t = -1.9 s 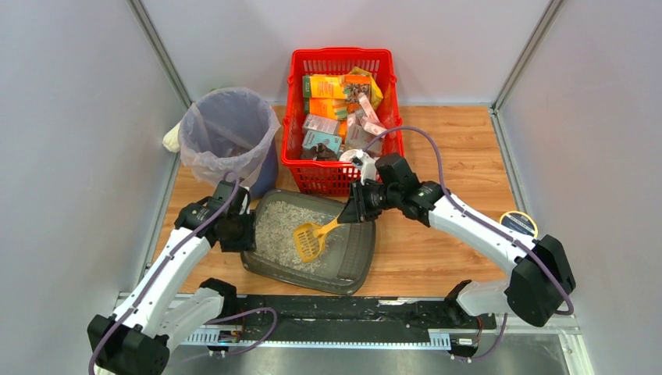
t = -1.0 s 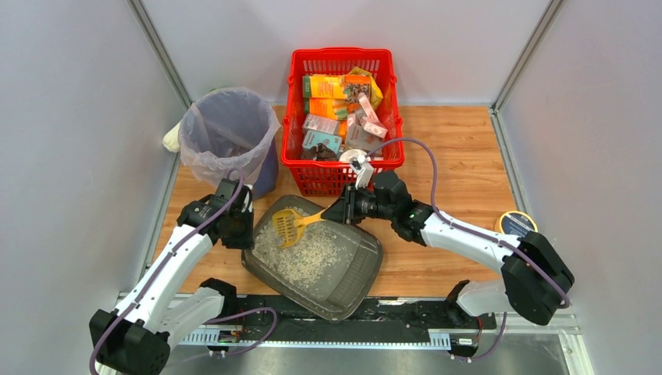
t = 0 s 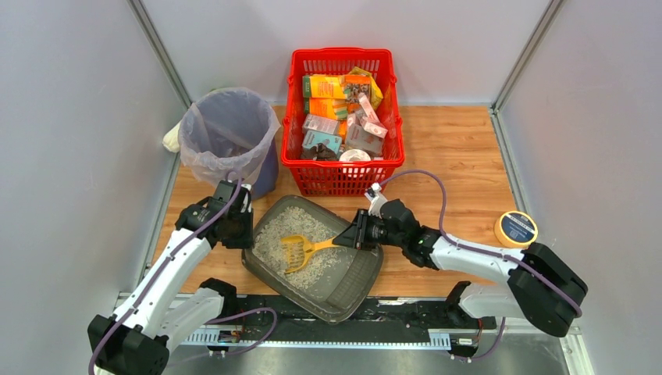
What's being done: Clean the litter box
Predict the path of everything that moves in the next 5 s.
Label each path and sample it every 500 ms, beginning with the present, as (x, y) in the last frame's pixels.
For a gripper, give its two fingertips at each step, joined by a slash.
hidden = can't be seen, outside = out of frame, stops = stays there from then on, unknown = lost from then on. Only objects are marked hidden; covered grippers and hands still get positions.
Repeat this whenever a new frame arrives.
yellow slotted litter scoop: (307, 250) (303, 249) (309, 245) (317, 242) (326, 237) (329, 242) (332, 232) stops
robot's left gripper: (249, 245)/(253, 245) (249, 244)/(252, 244) (249, 242)/(252, 242) (246, 231)/(260, 231) (242, 222)/(262, 222) (241, 214)/(262, 214) (243, 210)/(264, 210) stops
robot's right gripper: (334, 242)/(336, 242) (324, 241)/(326, 241) (332, 240)/(333, 241) (343, 238)/(344, 239) (352, 235)/(353, 236) (358, 241)/(359, 242) (367, 237)/(367, 237) stops

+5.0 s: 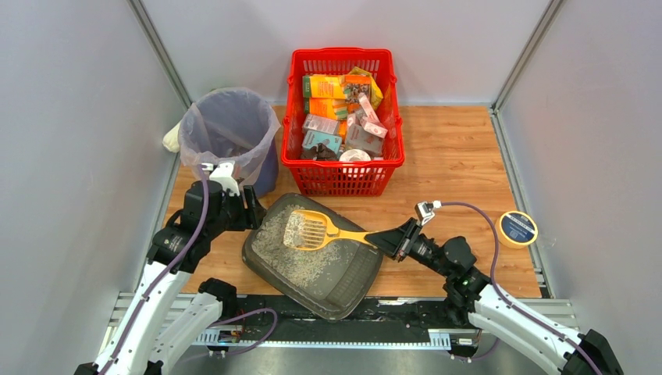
yellow slotted litter scoop: (328, 232) (325, 237) (325, 234) (324, 235) (325, 235) (326, 236) (328, 232) (325, 218) (320, 196) (304, 159) (281, 112)
robot's left gripper: (247, 211)/(266, 211) (249, 210)/(268, 210) (250, 210)/(268, 210) (249, 209)/(267, 209) (249, 209)/(267, 209) (248, 208)/(266, 208) (217, 180)/(240, 177) (196, 170)/(221, 162) (185, 163)/(212, 155) (187, 163)/(212, 155) (179, 164)/(204, 156)
robot's right gripper: (365, 237)/(364, 238) (363, 240)/(363, 241) (364, 239)/(364, 239) (364, 239)/(364, 240) (364, 240)/(364, 241) (367, 237)/(367, 238) (365, 238)/(365, 239) (365, 219)/(366, 220) (365, 203)/(366, 204) (348, 158)/(348, 159) (321, 111)/(322, 112)

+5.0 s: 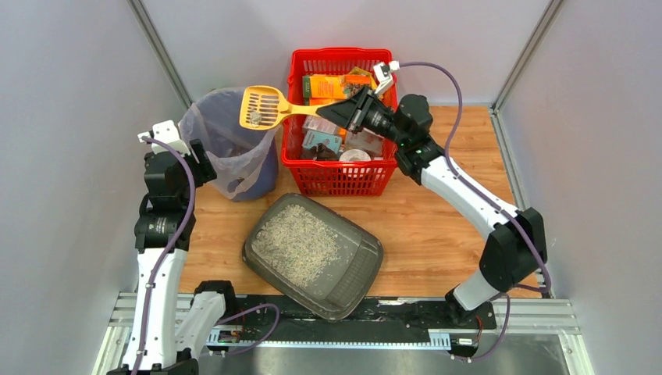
yellow slotted litter scoop: (279, 109) (266, 116) (253, 138) (269, 128) (305, 129) (315, 167) (313, 187) (315, 208) (316, 218) (317, 219) (329, 234)
robot's left gripper: (179, 164)/(204, 156) (180, 165)/(205, 157) (180, 164)/(205, 157) (180, 163)/(206, 157) (190, 153)/(217, 150) (250, 164)/(267, 167) (284, 180)/(284, 180) (289, 201)/(289, 201) (289, 210)/(289, 210) (278, 215)/(287, 214) (234, 229)/(255, 227)
robot's right gripper: (318, 110)/(319, 110) (295, 117)/(297, 115) (279, 149)/(280, 145) (293, 137)/(295, 133) (348, 127)/(350, 125) (356, 170)/(357, 170) (353, 187)/(356, 182) (351, 208)/(362, 188) (334, 236)/(344, 211) (341, 231)/(344, 222) (355, 244)/(357, 236)

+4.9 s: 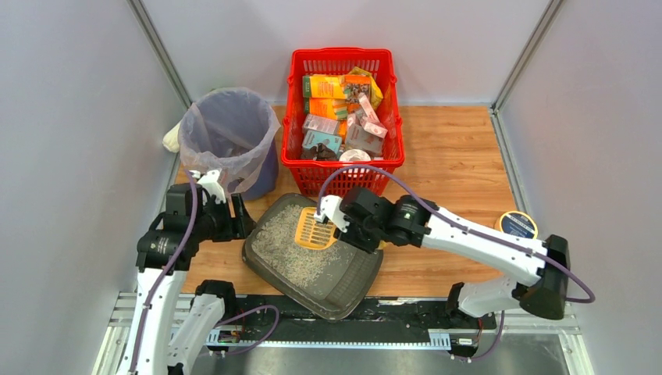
yellow slotted litter scoop: (330, 232) (326, 249) (305, 256) (295, 256) (296, 252) (301, 247) (315, 247) (320, 242) (319, 245) (315, 249) (311, 252)
robot's left gripper: (236, 226)/(256, 224) (233, 246)/(253, 244) (246, 253)/(260, 252) (249, 251)/(255, 250) (248, 247)/(256, 247) (233, 231)/(254, 230) (198, 184)/(226, 180) (163, 174)/(191, 162) (163, 174)/(192, 163) (165, 173)/(194, 162) (168, 172)/(198, 163)
robot's right gripper: (356, 244)/(359, 235) (349, 254)/(351, 246) (327, 260)/(328, 252) (312, 266)/(315, 259) (310, 260)/(314, 254) (314, 254)/(317, 248) (327, 258)/(331, 251) (331, 257)/(334, 250) (331, 264)/(335, 259) stops

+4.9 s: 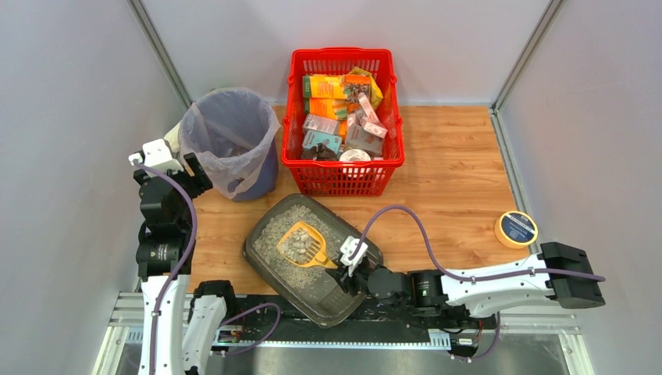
yellow slotted litter scoop: (311, 252) (308, 250) (306, 250) (306, 249) (307, 246) (310, 245) (313, 245) (316, 244) (309, 209) (294, 162) (253, 123)
robot's right gripper: (328, 268)/(332, 263) (322, 267)/(326, 262) (321, 268)/(325, 263) (319, 269)/(323, 263) (322, 264)/(326, 258) (322, 263)/(326, 258) (321, 266)/(325, 261) (328, 267)/(332, 262) (338, 242)/(342, 237) (308, 178)/(313, 173) (268, 137)/(272, 131)

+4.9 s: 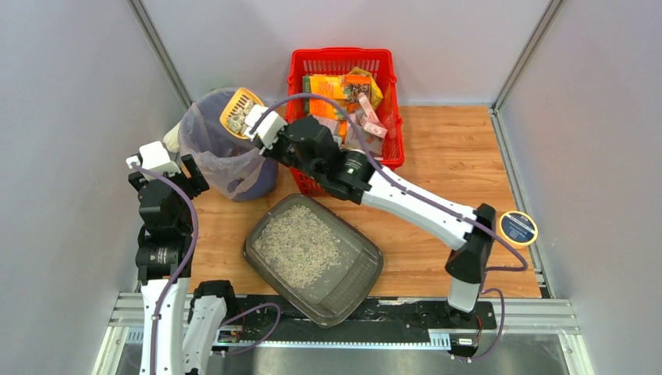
yellow slotted litter scoop: (253, 124) (250, 111) (244, 118) (242, 116) (266, 93) (308, 98) (342, 195) (341, 245) (333, 256) (321, 251) (305, 243)
robot's left gripper: (161, 175)/(191, 164) (163, 175)/(194, 165) (164, 175)/(194, 165) (164, 175)/(195, 165) (165, 175)/(195, 165) (171, 173)/(198, 165) (195, 173)/(221, 171) (216, 189)/(241, 192) (246, 213)/(267, 216) (249, 224)/(270, 226) (257, 226)/(263, 227)
robot's right gripper: (270, 138)/(274, 132) (265, 124)/(266, 119) (263, 121)/(262, 118) (265, 126)/(264, 124) (280, 108)/(281, 105) (330, 113)/(336, 108) (355, 222)/(360, 218) (350, 252)/(354, 248) (343, 261)/(347, 258) (329, 251)/(333, 247) (310, 241)/(314, 238)

